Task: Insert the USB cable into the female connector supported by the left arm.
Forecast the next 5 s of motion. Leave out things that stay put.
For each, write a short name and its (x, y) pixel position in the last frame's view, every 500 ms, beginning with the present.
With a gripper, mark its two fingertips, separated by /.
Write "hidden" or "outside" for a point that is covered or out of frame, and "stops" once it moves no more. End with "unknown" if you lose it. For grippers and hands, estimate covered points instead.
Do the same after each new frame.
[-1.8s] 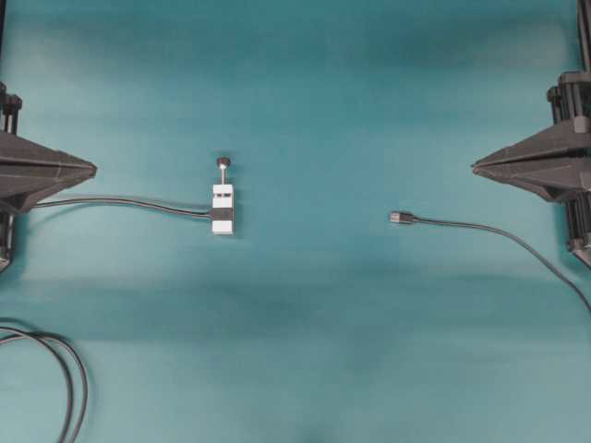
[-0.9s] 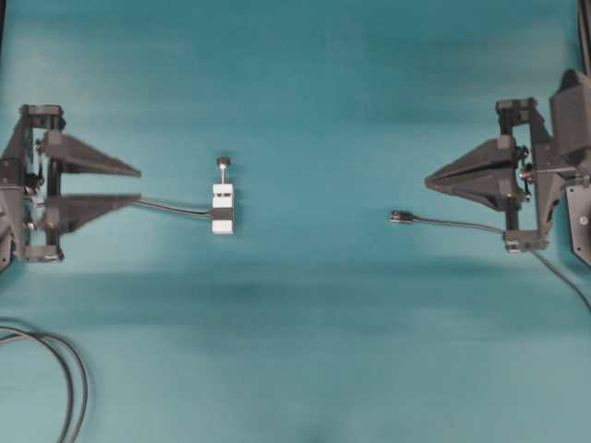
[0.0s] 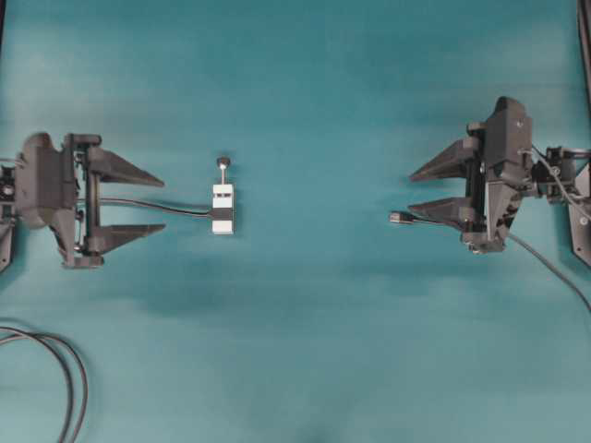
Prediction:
robot's left gripper: (166, 178)/(165, 233) (172, 174)/(174, 227) stops
robot's right gripper: (412, 207)/(416, 167) (411, 217)/(415, 180) (406, 225)/(410, 189) (407, 224)/(411, 194) (408, 233)/(410, 207) (407, 231)/(408, 213) (408, 243)/(413, 207) (414, 245)/(418, 208) (421, 242)/(424, 212) (418, 238)/(421, 214) (414, 236)/(417, 217)

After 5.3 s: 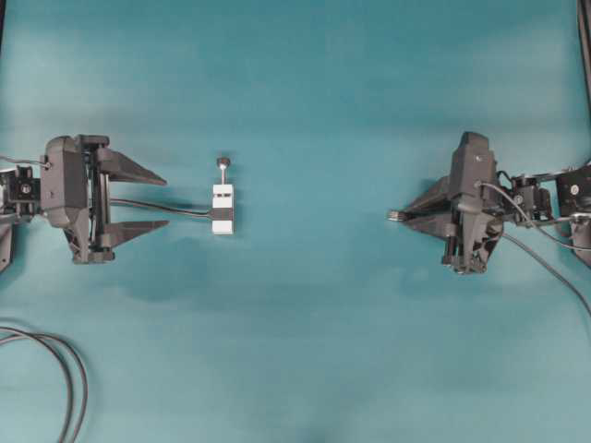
black USB cable plug: (399, 216) (373, 210) (332, 206) hidden hidden hidden hidden hidden hidden hidden hidden
robot's left gripper: (170, 175)/(172, 227) (174, 178)/(175, 226) (188, 179)/(190, 226) (192, 179)/(194, 226) (200, 179)/(202, 226) (204, 179)/(206, 226) (203, 179)/(206, 226) (211, 180)/(213, 226) (214, 179)/(216, 226) stops
robot's right gripper: (414, 235)/(416, 218) (375, 217)/(376, 200) (336, 208)/(337, 190) (288, 220)/(288, 204) (266, 223)/(265, 206) (252, 223)/(252, 207) (244, 217)/(244, 201) (242, 216)/(243, 199) (240, 219)/(240, 202) stops

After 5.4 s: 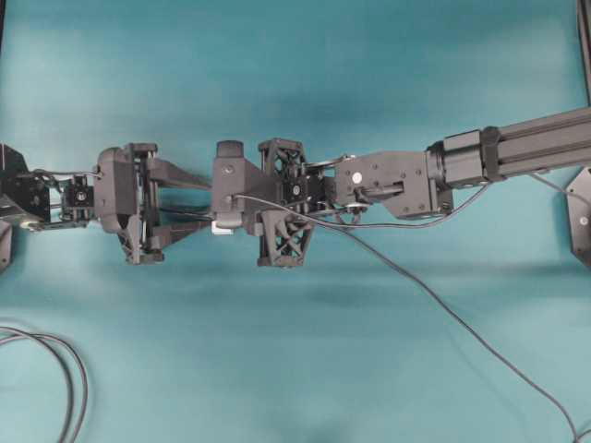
robot's left gripper: (219, 180)/(221, 227) (219, 181)/(221, 227) (222, 182)/(223, 229) (223, 182)/(224, 229) (226, 182)/(227, 229) (227, 181)/(229, 228) (220, 185)/(221, 233) (189, 184)/(189, 233) (154, 178)/(153, 230) (105, 168)/(103, 225) (100, 167)/(97, 225)
robot's right gripper: (234, 221)/(234, 204) (232, 221)/(232, 204) (227, 221)/(227, 204) (223, 221)/(222, 204) (223, 220)/(222, 203) (228, 222)/(228, 205) (228, 241)/(227, 195) (257, 237)/(256, 190) (335, 235)/(333, 185) (402, 233)/(399, 182) (446, 227)/(442, 172)

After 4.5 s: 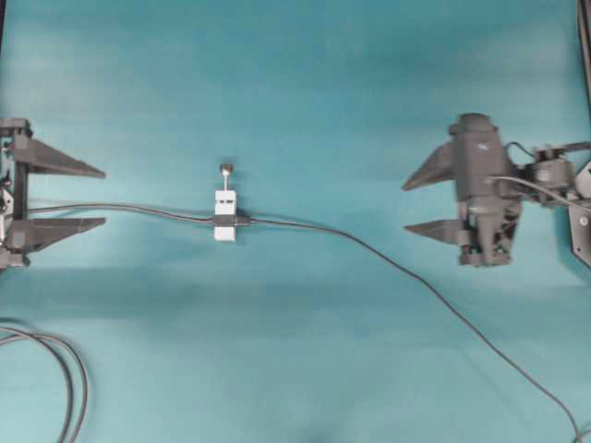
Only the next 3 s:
robot's left gripper: (105, 168)/(102, 225) (100, 167)/(97, 224) (78, 147)/(75, 209) (79, 148)/(77, 209) (89, 160)/(87, 219) (95, 170)/(91, 227) (95, 175)/(91, 231)
robot's right gripper: (403, 233)/(400, 181) (446, 226)/(442, 172) (470, 226)/(465, 170) (475, 229)/(469, 173) (492, 226)/(487, 172) (503, 225)/(499, 172) (503, 225)/(499, 172)

